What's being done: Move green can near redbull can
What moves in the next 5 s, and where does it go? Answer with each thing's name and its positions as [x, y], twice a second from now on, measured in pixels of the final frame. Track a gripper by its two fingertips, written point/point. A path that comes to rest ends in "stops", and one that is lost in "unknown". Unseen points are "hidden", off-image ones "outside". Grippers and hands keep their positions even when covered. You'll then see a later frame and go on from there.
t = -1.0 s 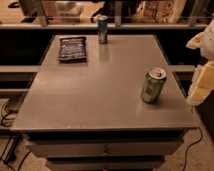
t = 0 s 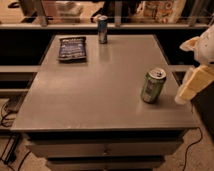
green soda can: [153, 85] [153, 85] [153, 85] [151, 82] [149, 74] [146, 64] [144, 60] [138, 55] [133, 48] [131, 44] [130, 39]
robot gripper: [179, 101]/[181, 47] [167, 97]/[173, 51] [159, 97]/[165, 59] [153, 90]/[157, 67] [150, 80]/[152, 63] [147, 70]/[149, 52] [145, 66]/[147, 49] [138, 60]/[141, 45] [132, 53]/[136, 39] [130, 48]/[133, 35] [128, 42]/[131, 31]

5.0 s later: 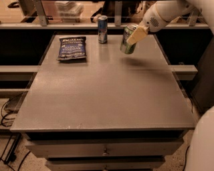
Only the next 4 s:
green soda can: [130, 39] [127, 39] [124, 39] [122, 39] [122, 38] [120, 37] [118, 36] [114, 37] [114, 38]
robot gripper: [128, 42]/[131, 31] [125, 43]/[128, 32] [122, 43]/[125, 32] [120, 42]/[123, 32] [119, 41]/[122, 31] [118, 39]/[121, 30] [115, 38]/[118, 29] [112, 39]/[115, 30] [111, 40]/[114, 31]

